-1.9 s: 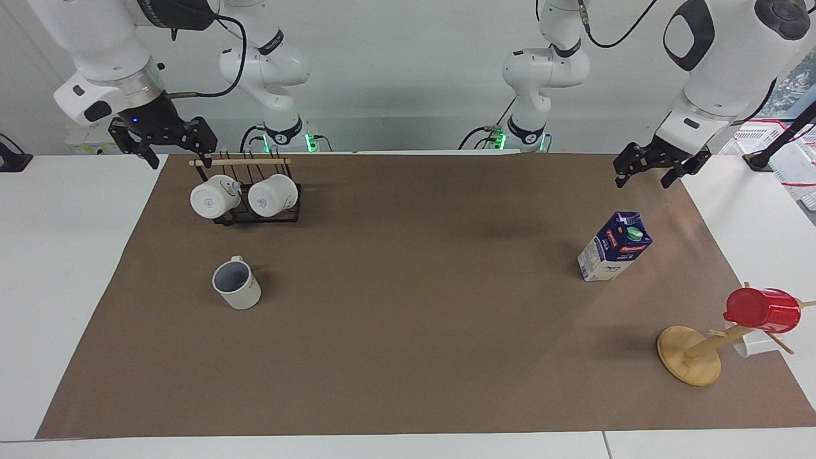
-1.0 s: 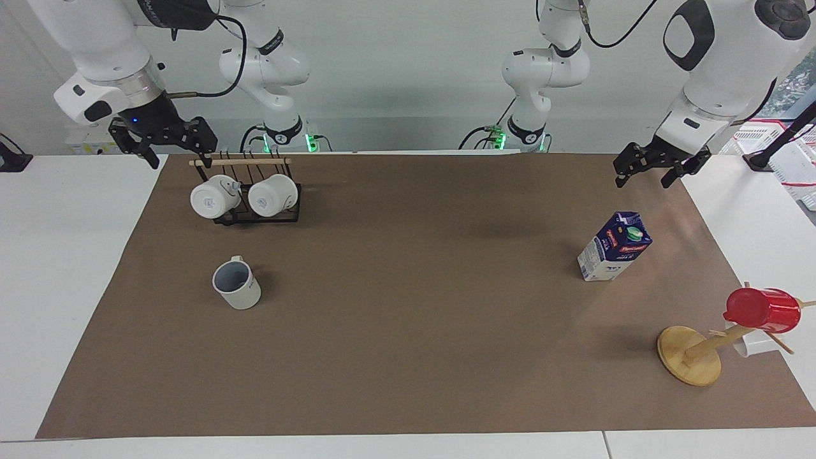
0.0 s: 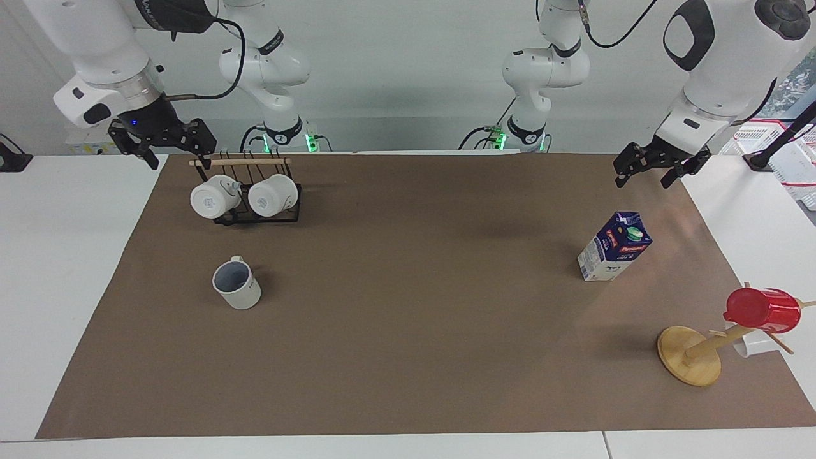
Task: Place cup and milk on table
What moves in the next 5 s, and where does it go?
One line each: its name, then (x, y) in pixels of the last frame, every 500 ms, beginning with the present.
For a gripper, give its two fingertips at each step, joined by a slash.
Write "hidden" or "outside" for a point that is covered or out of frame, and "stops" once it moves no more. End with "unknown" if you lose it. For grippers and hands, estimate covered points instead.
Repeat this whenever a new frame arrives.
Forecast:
white cup with dark interior: (236, 283) (236, 283) (236, 283) (236, 283) (236, 283) (238, 283) (323, 278) (367, 277) (380, 277) stops
blue and white milk carton: (615, 247) (615, 247) (615, 247) (615, 247) (615, 247) (615, 247) (615, 247) (622, 247) (630, 232) (637, 222) (559, 241)
robot's left gripper: (622, 185)/(664, 184) (622, 185)/(664, 184) (622, 185)/(664, 184) (630, 203)/(670, 201) (618, 230)/(656, 226) (614, 240)/(649, 235) (615, 241)/(649, 235) (630, 243)/(647, 239) (640, 216)/(657, 213) (648, 207)/(666, 205) (570, 227)/(589, 225)
robot's right gripper: (157, 165)/(206, 165) (161, 198)/(210, 195) (164, 263)/(210, 253) (190, 295)/(230, 283) (209, 296)/(228, 288) (219, 293)/(220, 292) (303, 284)/(304, 284) (366, 279)/(367, 279) (363, 281)/(368, 279) (313, 272)/(352, 266) (210, 223)/(256, 226)

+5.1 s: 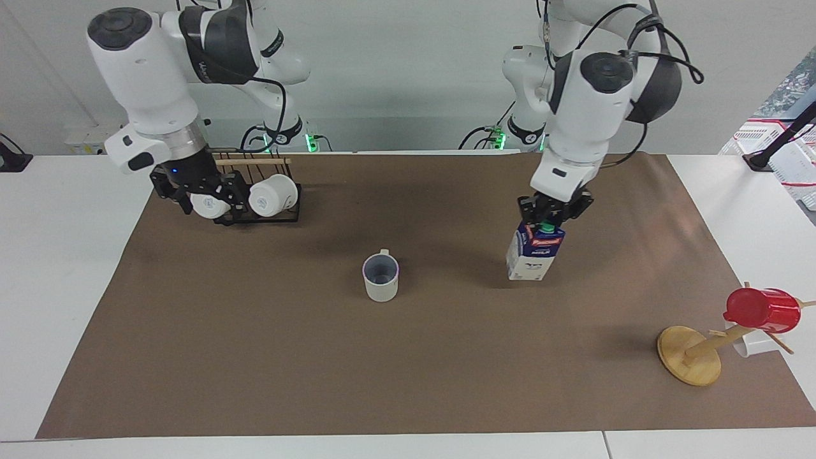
blue and white milk carton: (535, 247) (461, 259) (433, 264) (423, 265) stops
robot's left gripper: (533, 233)/(551, 231) (455, 245)/(473, 240) (425, 250)/(442, 245) (413, 254)/(431, 249) (413, 256)/(436, 250) (419, 246)/(458, 235) (512, 222)/(551, 213) (613, 214)/(653, 208) (656, 184)/(699, 180) (655, 184)/(696, 180) (643, 182)/(685, 180)
robot's right gripper: (189, 209)/(235, 213) (155, 166)/(204, 168) (159, 168)/(208, 170) (165, 163)/(214, 164) stops

